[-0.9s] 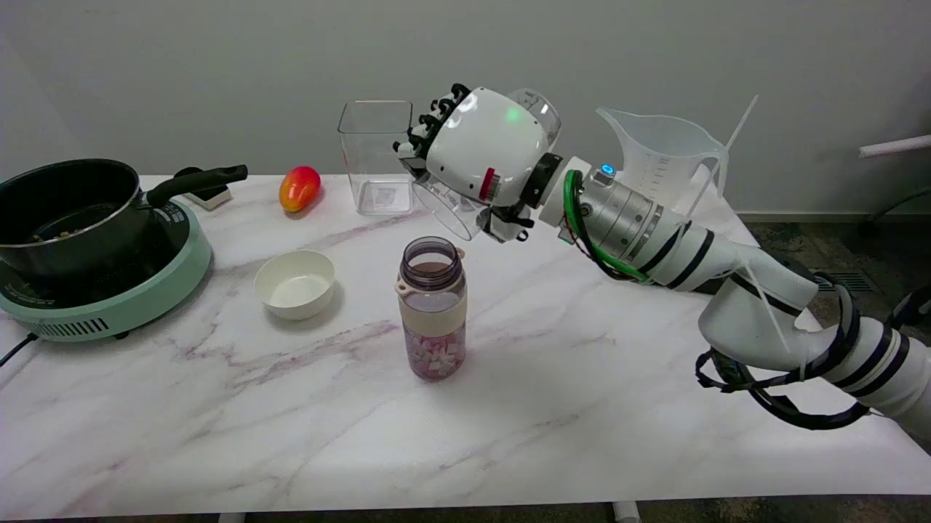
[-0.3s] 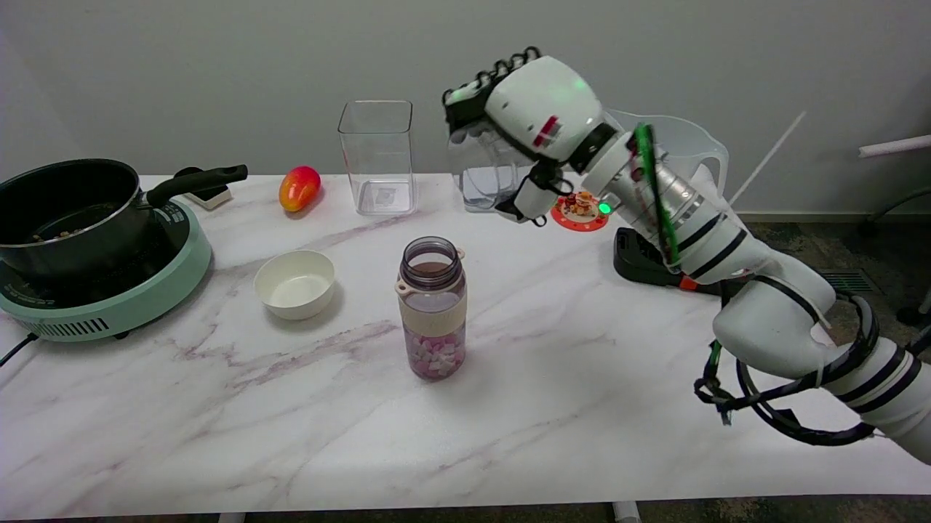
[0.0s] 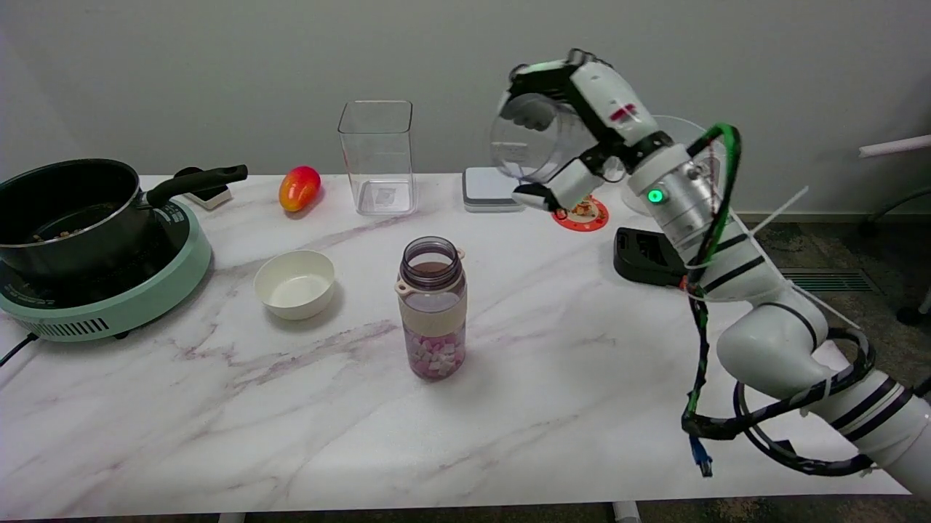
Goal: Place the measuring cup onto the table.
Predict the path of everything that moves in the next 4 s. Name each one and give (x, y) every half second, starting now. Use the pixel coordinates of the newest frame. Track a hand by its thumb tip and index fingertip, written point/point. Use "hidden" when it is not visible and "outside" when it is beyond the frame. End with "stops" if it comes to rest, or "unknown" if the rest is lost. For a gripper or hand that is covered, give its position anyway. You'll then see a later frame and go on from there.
clear plastic measuring cup: (541, 139) (598, 195) (577, 212) (555, 216) (551, 224) (559, 235) (568, 246) stops
white five-fingered robot hand: (516, 193)/(502, 112) (561, 211)/(572, 148) (544, 219)/(554, 171) (522, 226)/(530, 176) (523, 237)/(527, 181) (538, 251)/(538, 187) (553, 266)/(549, 194) (566, 273)/(561, 191) (579, 276)/(575, 183)

